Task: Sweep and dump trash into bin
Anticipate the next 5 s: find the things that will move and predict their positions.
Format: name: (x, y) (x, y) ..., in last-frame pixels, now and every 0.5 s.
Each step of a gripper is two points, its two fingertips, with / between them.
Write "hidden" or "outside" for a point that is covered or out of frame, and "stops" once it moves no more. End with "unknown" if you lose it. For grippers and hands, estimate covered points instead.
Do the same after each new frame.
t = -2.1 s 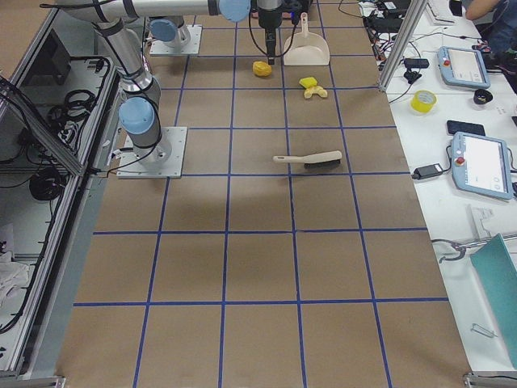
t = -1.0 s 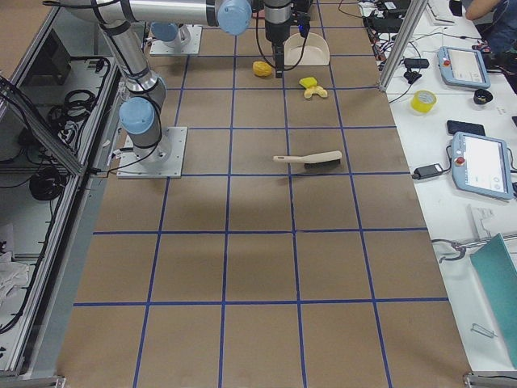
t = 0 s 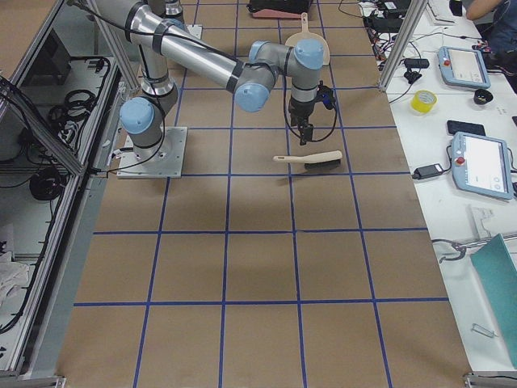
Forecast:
cream hand brush with black bristles: (313, 159) (313, 159) (313, 159) (313, 159) (312, 159) (312, 158) (312, 158) (317, 149) (317, 128) (314, 103) (311, 92)
robot's left gripper: (303, 2)/(290, 9) (310, 10)/(294, 15) (312, 21)/(296, 25) (311, 26)/(296, 29) (310, 28)/(296, 31) (308, 29)/(299, 31) (307, 30)/(301, 31) (307, 31)/(301, 32) (305, 34)/(299, 35) stops
robot's right gripper: (294, 131)/(302, 149) (291, 143)/(299, 160) (290, 150)/(297, 167) (288, 154)/(293, 167) (288, 156)/(292, 168) (287, 157)/(291, 168) (287, 160)/(288, 165) (293, 148)/(294, 153) (292, 120)/(293, 124) (292, 103)/(292, 107) (288, 94)/(288, 97)

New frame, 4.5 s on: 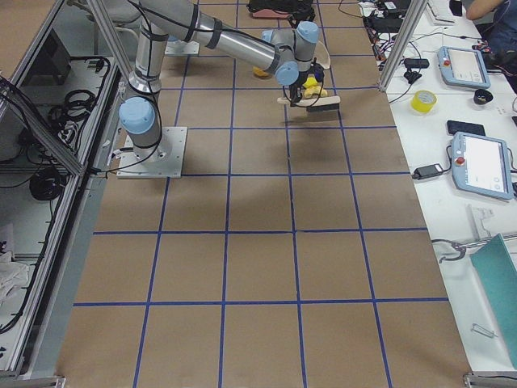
cream hand brush with black bristles: (314, 103) (311, 92) (308, 81) (307, 69) (307, 59) (306, 56) (302, 58) (290, 71) (277, 75) (262, 76) (258, 70)
beige dustpan: (308, 52) (307, 52) (307, 53) (306, 53) (306, 53) (306, 53) (302, 52) (293, 48) (284, 47) (273, 46) (267, 46)
yellow sponge: (308, 82) (307, 77) (307, 72) hidden hidden hidden (295, 54) (286, 50) (276, 49) (265, 49) (260, 49)
pale yellow curved pastry: (316, 92) hidden hidden hidden hidden hidden (312, 61) (303, 58) (293, 57) (282, 57) (275, 55)
robot's left gripper: (305, 35)/(299, 36) (304, 36)/(299, 37) (304, 36)/(299, 36) (304, 36)/(298, 37) (304, 36)/(298, 37) (304, 36)/(298, 37) (304, 33)/(298, 34) (295, 28)/(289, 29) (280, 25)/(274, 25) (270, 28)/(264, 28) (269, 28)/(264, 28)
robot's right gripper: (292, 103)/(292, 107) (288, 94)/(288, 97) (286, 80)/(286, 84) (286, 63)/(285, 67) (286, 49)/(285, 53) (284, 41)/(282, 45) (285, 50)/(284, 53) (269, 65)/(268, 68) (245, 68)/(244, 71) (233, 68)/(232, 72) (239, 64)/(237, 67)

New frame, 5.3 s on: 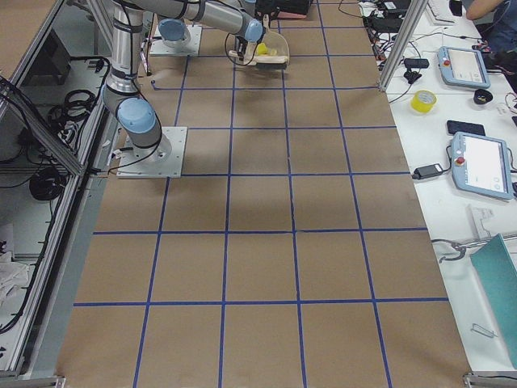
cream hand brush with black bristles: (264, 60) (265, 55) (271, 55) (289, 69) (306, 83) (313, 103) (316, 124) (320, 145) (319, 154) (316, 158) (314, 158)
robot's left gripper: (270, 28)/(264, 28) (271, 27)/(265, 27) (274, 24)/(268, 24) (276, 21)/(270, 22) outside outside outside outside outside outside outside
robot's right gripper: (243, 57)/(242, 60) (245, 48)/(244, 51) (248, 50)/(247, 53) (258, 56)/(258, 59) (278, 74)/(278, 78) (291, 112)/(291, 116) (295, 134)/(295, 139) (293, 149)/(293, 154) (292, 153)/(292, 158) stops

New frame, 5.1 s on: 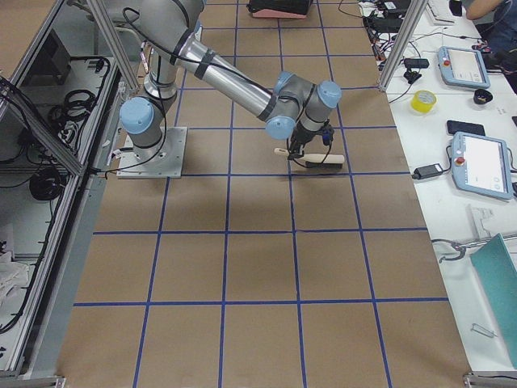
beige dustpan: hidden hidden hidden hidden hidden hidden hidden (323, 13) (315, 34) (311, 42) (307, 48)
robot's left gripper: outside outside outside outside outside outside outside outside/(316, 1) (317, 18)/(311, 18) (314, 26)/(309, 26) (312, 30)/(306, 30)
robot's right gripper: (289, 154)/(289, 159) (290, 150)/(290, 162) (294, 146)/(295, 161) (302, 118)/(303, 136) (294, 77)/(296, 93) (289, 64)/(290, 81) (286, 57)/(288, 73) stops

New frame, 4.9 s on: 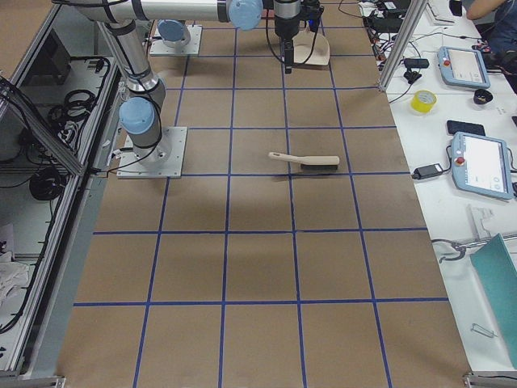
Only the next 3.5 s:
robot's left gripper: (312, 30)/(306, 30) (312, 28)/(306, 28) (318, 20)/(302, 21) (316, 7)/(299, 12) outside/(297, 1) outside outside outside

